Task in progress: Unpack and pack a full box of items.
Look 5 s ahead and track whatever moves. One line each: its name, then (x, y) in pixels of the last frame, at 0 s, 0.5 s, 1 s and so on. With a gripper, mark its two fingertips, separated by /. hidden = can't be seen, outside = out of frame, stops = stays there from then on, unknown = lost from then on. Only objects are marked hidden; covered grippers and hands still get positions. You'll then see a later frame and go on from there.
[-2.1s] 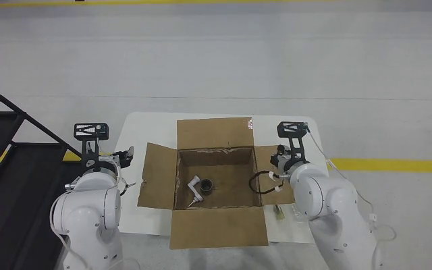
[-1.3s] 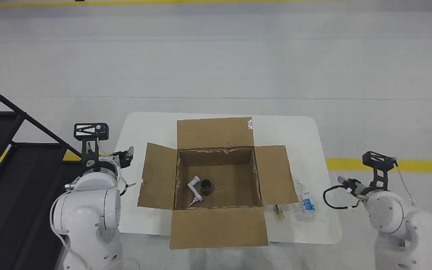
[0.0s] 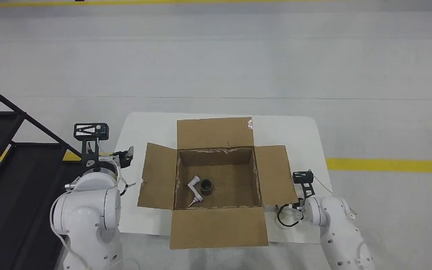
clear plastic water bottle: (302, 200) (305, 193) (313, 166) (306, 149) (275, 163) (244, 178) (225, 186) stops
right gripper: (294, 204)/(310, 198) (298, 196)/(313, 193) (305, 170)/(323, 170) (294, 153)/(316, 155) (265, 167)/(284, 166) (235, 182)/(252, 178) (217, 190)/(232, 185) (216, 190)/(232, 185) (214, 189)/(231, 184) (211, 188)/(231, 182) (267, 148)/(281, 149)

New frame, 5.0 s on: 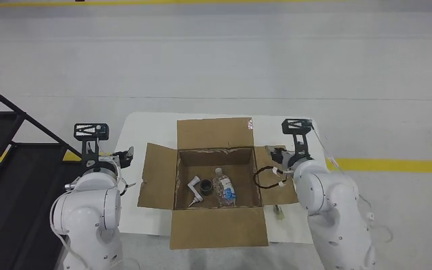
small brush: (279, 211) (279, 211) (279, 211) (279, 211) (279, 211) (279, 211) (279, 211) (279, 211) (279, 212) (283, 211) (295, 205)
right gripper: (267, 148)/(281, 149) (298, 171)/(309, 166) (320, 197)/(328, 188) (310, 226)/(314, 219) (303, 232)/(309, 225) (288, 227)/(294, 221) (279, 221)/(286, 217) (276, 217)/(283, 215) (275, 216)/(282, 214) (281, 214)/(286, 213) (292, 207)/(298, 205)

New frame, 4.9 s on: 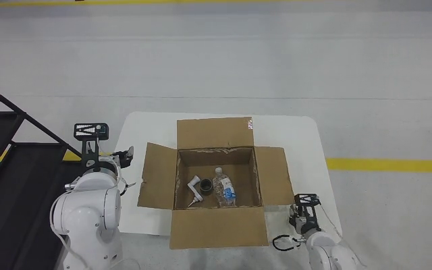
small brush: (294, 209) (302, 186) (310, 163) (253, 169) (236, 180) hidden hidden hidden (242, 186) stops
right gripper: (291, 211)/(296, 210) (299, 188)/(305, 186) (306, 165)/(313, 163) (250, 171)/(256, 169) (234, 182)/(240, 180) (234, 183)/(242, 181) (232, 179)/(242, 177) (229, 175)/(242, 173) (274, 163)/(287, 165) (300, 186)/(309, 188) (282, 189)/(292, 190)

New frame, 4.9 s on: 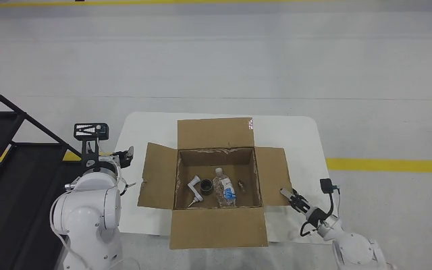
clear plastic water bottle: (224, 188) (229, 188) (240, 189) (246, 189) stops
small brush: (242, 186) (248, 186) (263, 186) (269, 186) hidden hidden hidden hidden hidden hidden hidden
brown cardboard box: (217, 181) (223, 181) (236, 181) (242, 182) stops
left gripper: (132, 146)/(128, 151) (132, 146)/(128, 151) (132, 146)/(128, 151) (132, 146)/(128, 151) (132, 146)/(128, 151) (132, 146)/(128, 151) (134, 147)/(130, 152) (159, 157)/(157, 161) (174, 162)/(171, 167) (186, 164)/(182, 170) (211, 164)/(207, 169)
right gripper: (281, 190)/(292, 190) (290, 187)/(299, 188) (303, 185)/(312, 187) (291, 185)/(303, 185) (259, 187)/(278, 183) (281, 169)/(291, 167) (301, 168)/(307, 166) (312, 166)/(318, 163) (317, 164)/(324, 162) (323, 165)/(329, 163) (332, 163)/(338, 161)

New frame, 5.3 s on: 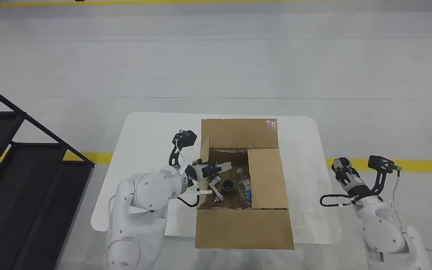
left gripper: (231, 164)/(227, 169) (238, 176)/(233, 181) (235, 184)/(230, 188) (227, 163)/(222, 168) (211, 160)/(207, 165) (195, 157)/(191, 161) (185, 155)/(181, 160) (183, 160)/(179, 164) (179, 174)/(176, 179) (176, 198)/(173, 202) (181, 220)/(177, 224)
right gripper: (335, 161)/(342, 159) (335, 165)/(342, 163) (333, 165)/(339, 163) (331, 166)/(337, 164) (309, 154)/(314, 151) (288, 142)/(291, 138) (274, 136)/(277, 131) (273, 141)/(276, 136) (272, 149)/(276, 145) (266, 152)/(270, 149) (261, 156)/(265, 152)

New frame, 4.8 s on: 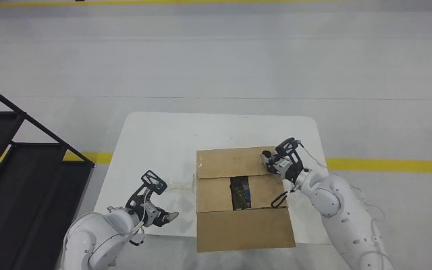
left gripper: (178, 213)/(174, 217) (186, 231)/(182, 234) (192, 218)/(188, 222) (198, 205)/(195, 209) (202, 198)/(198, 202) (201, 197)/(198, 202) (196, 194)/(193, 198) (189, 191)/(186, 196) (193, 193)/(189, 198) (195, 186)/(192, 190) (197, 178)/(194, 183)
right gripper: (261, 156)/(265, 153) (260, 155)/(264, 152) (267, 146)/(271, 142) (273, 137)/(278, 133) (270, 141)/(274, 138) (254, 164)/(257, 161) (251, 166)/(254, 164) stops

